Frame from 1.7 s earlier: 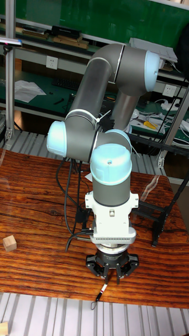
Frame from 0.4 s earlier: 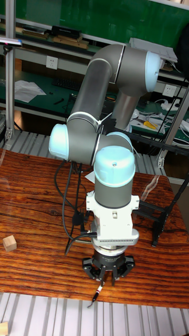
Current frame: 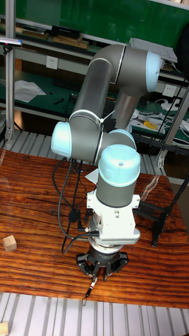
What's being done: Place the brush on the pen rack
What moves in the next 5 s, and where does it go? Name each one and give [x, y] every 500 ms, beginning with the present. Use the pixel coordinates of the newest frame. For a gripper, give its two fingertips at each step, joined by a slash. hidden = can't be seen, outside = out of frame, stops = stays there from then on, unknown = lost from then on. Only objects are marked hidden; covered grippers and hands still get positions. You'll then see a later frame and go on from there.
black two-finger gripper: [94, 281]/[105, 281] [92, 281]/[102, 280] [91, 279]/[101, 279] [93, 278]/[101, 279] [94, 277]/[101, 278] [94, 276]/[102, 277] [94, 274]/[102, 275] [94, 274]/[103, 274] [93, 275]/[102, 276] [93, 277]/[102, 278] [93, 277]/[101, 278]

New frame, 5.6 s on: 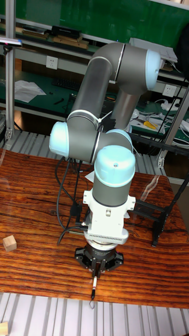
calligraphy brush with white band and loop: [97, 263] [97, 261] [104, 261] [110, 262] [119, 263] [136, 264] [150, 266] [159, 267] [163, 265] [167, 263] [169, 262]
black two-finger gripper: [93, 277]/[99, 277] [94, 275]/[99, 275] [102, 276]/[107, 276] [110, 277]/[115, 277] [120, 278]/[125, 278] [140, 280]/[146, 279] [156, 281]/[161, 280] [165, 281]/[171, 279] [171, 278]/[176, 276] [177, 275]/[182, 273] [180, 275]/[184, 272]

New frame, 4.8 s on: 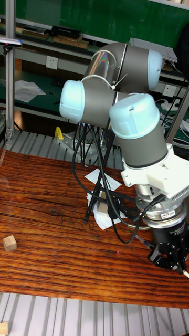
calligraphy brush with white band and loop: [170, 261] [167, 264] [166, 261] [165, 255] [165, 249] [157, 236] [150, 223] [148, 212] [150, 206] [144, 206] [137, 205]
black two-finger gripper: [181, 274]/[185, 271] [178, 276]/[183, 273] [177, 273]/[182, 270] [176, 267]/[181, 264] [175, 261]/[180, 258] [168, 246]/[172, 242] [161, 230]/[164, 227] [160, 217]/[163, 214] [162, 211]/[165, 208] [156, 210]/[158, 207] [150, 209]/[152, 206]

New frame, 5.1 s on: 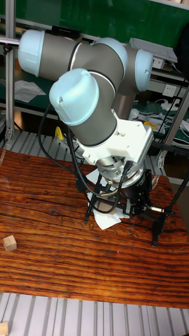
calligraphy brush with white band and loop: [136, 205] [130, 208] [121, 211] [113, 214] [114, 212] [113, 208] [110, 201] [107, 194] [105, 193] [102, 192] [100, 191]
black two-finger gripper: [148, 209]/[150, 206] [140, 214]/[143, 211] [131, 220]/[134, 217] [121, 226]/[125, 223] [122, 224]/[126, 220] [121, 219]/[125, 215] [119, 209]/[122, 206] [117, 200]/[119, 197] [115, 199]/[117, 196] [112, 198]/[114, 194] [110, 196]/[112, 193]

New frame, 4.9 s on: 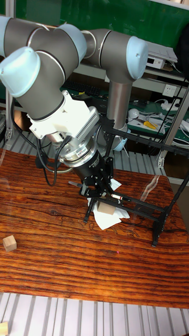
calligraphy brush with white band and loop: [100, 191] [100, 190] [99, 189] [96, 188] [93, 188] [88, 187] [80, 185] [72, 183] [73, 182] stops
black two-finger gripper: [110, 197]/[112, 193] [110, 195]/[112, 192] [109, 194]/[111, 191] [107, 193]/[109, 189] [106, 191]/[107, 188] [101, 190]/[102, 186] [93, 188]/[94, 184] [86, 186]/[87, 182] [87, 185]/[88, 181] [88, 185]/[89, 181] [89, 185]/[90, 181]

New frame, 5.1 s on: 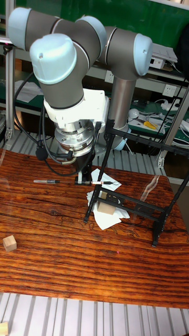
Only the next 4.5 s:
calligraphy brush with white band and loop: [74, 182] [80, 183] [87, 184] [89, 176] [90, 167] [91, 158] [91, 153] [92, 151] [93, 149] [94, 148]
black two-finger gripper: [89, 185]/[90, 181] [95, 185]/[95, 181] [101, 185]/[101, 181] [103, 177]/[103, 173] [104, 168]/[104, 164] [105, 158]/[105, 154] [106, 153]/[106, 150] [107, 151]/[106, 147] [108, 150]/[107, 146] [108, 149]/[107, 145]

